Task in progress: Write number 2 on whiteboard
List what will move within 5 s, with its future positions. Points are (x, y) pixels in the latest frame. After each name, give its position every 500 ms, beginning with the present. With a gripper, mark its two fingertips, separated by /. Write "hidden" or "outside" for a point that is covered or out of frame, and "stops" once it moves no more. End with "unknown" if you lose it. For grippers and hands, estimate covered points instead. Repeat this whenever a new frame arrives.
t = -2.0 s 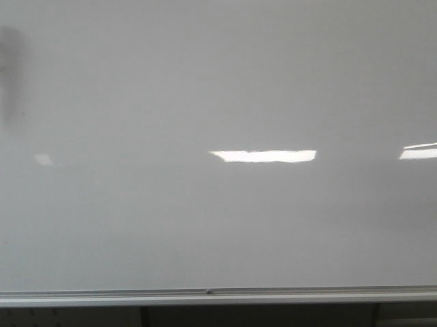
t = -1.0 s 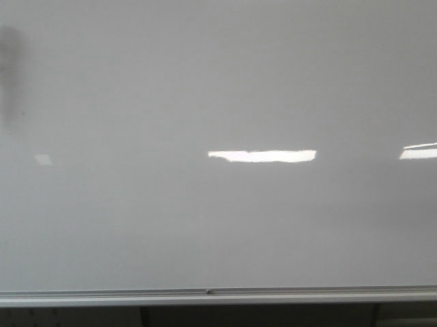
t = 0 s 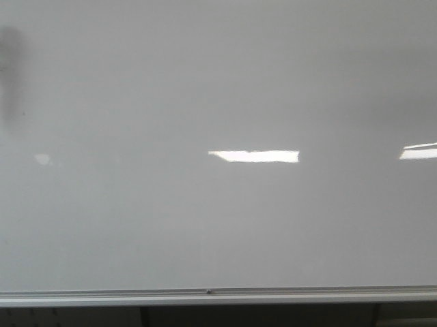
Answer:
whiteboard marker with taped magnet: hidden hidden hidden hidden hidden hidden hidden (7, 14) (33, 9) (117, 28) (176, 29)
left gripper: outside outside outside outside outside outside (6, 65)/(3, 55) outside (26, 60)/(37, 48) (116, 71)/(131, 54) (169, 72)/(184, 56)

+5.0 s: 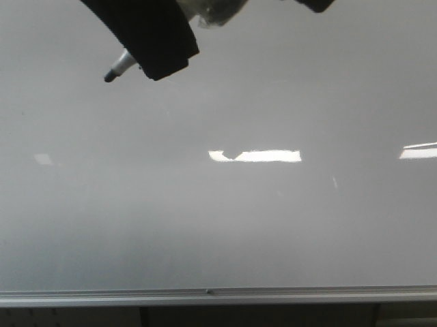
whiteboard marker with taped magnet: (179, 29) (190, 33) (201, 37) (259, 37) (300, 35) (296, 28) (292, 21) (321, 14) (350, 55) (347, 55) (350, 68)
left gripper: (171, 72)/(186, 57) (177, 81)/(193, 67) (182, 91)/(199, 77) outside outside outside outside outside outside outside outside
right gripper: (314, 8)/(298, 1) (305, 11)/(288, 3) (297, 13)/(278, 5) (341, 13)/(322, 5) (368, 13)/(354, 9) (345, 16)/(343, 21) (323, 19)/(332, 34) (344, 14)/(352, 28) (375, 52)/(384, 64) (371, 56)/(379, 67) (373, 77)/(382, 88)

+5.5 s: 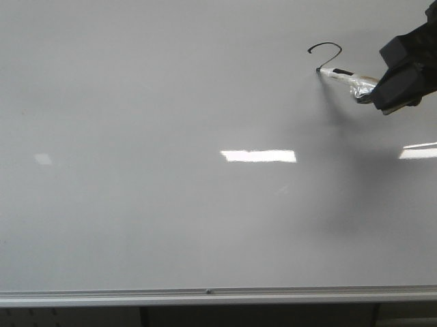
whiteboard marker with taped magnet: (352, 82) (330, 52) (308, 22) (291, 29) (292, 29) (195, 22) (77, 15) hidden (1, 30) (1, 48) (2, 59)
left gripper: outside outside outside outside (270, 50)/(285, 31) (168, 36)/(179, 20) (45, 19)/(52, 8) outside outside (16, 74)/(5, 93) outside
right gripper: (374, 98)/(384, 109) (385, 84)/(379, 81) (396, 69)/(374, 53) (404, 82)/(379, 64) (404, 81)/(377, 63) outside outside outside outside outside outside

